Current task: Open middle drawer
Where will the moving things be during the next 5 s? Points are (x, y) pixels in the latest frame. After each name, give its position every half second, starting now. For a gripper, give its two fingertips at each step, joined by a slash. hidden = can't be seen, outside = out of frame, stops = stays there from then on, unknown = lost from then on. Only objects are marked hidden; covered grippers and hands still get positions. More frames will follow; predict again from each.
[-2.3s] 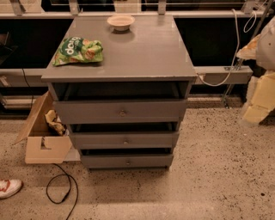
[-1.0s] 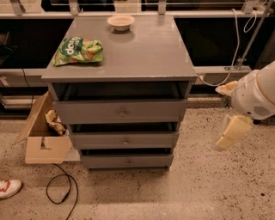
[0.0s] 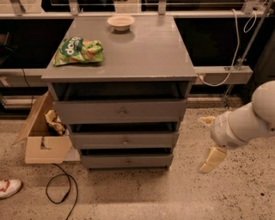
robot gripper: (199, 119)/(201, 171) (186, 127)/(187, 175) (176, 129)/(179, 174) (168, 131)/(171, 172) (161, 133)/(165, 171) (158, 131)/(161, 167) (154, 128)/(157, 162) (151, 126)/(154, 159) (146, 128)/(149, 157) (146, 129)/(146, 151) (146, 132)/(146, 145)

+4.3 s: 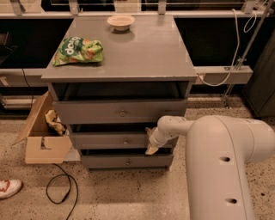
gray drawer with round knob: (124, 134) (124, 136) (124, 138) (123, 138) (124, 139) (124, 139) (124, 139) (124, 139) (124, 142) (124, 146) (124, 149)
robot gripper: (146, 128)/(147, 153) (146, 131)/(146, 147) (145, 134)/(146, 146) (145, 135)/(146, 147) (145, 135)/(146, 148) (145, 132)/(148, 155) (144, 129)/(151, 163) (147, 136)/(154, 167) (148, 141)/(153, 165) (149, 148)/(152, 163) (150, 154)/(153, 166)

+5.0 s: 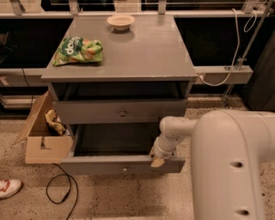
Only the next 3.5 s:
robot gripper: (150, 154)/(153, 166) (150, 156)/(152, 168) (150, 157)/(152, 170) (151, 158)/(152, 171) (151, 159)/(153, 172) (153, 156)/(156, 173) (160, 145)/(165, 176) (165, 137)/(172, 179)

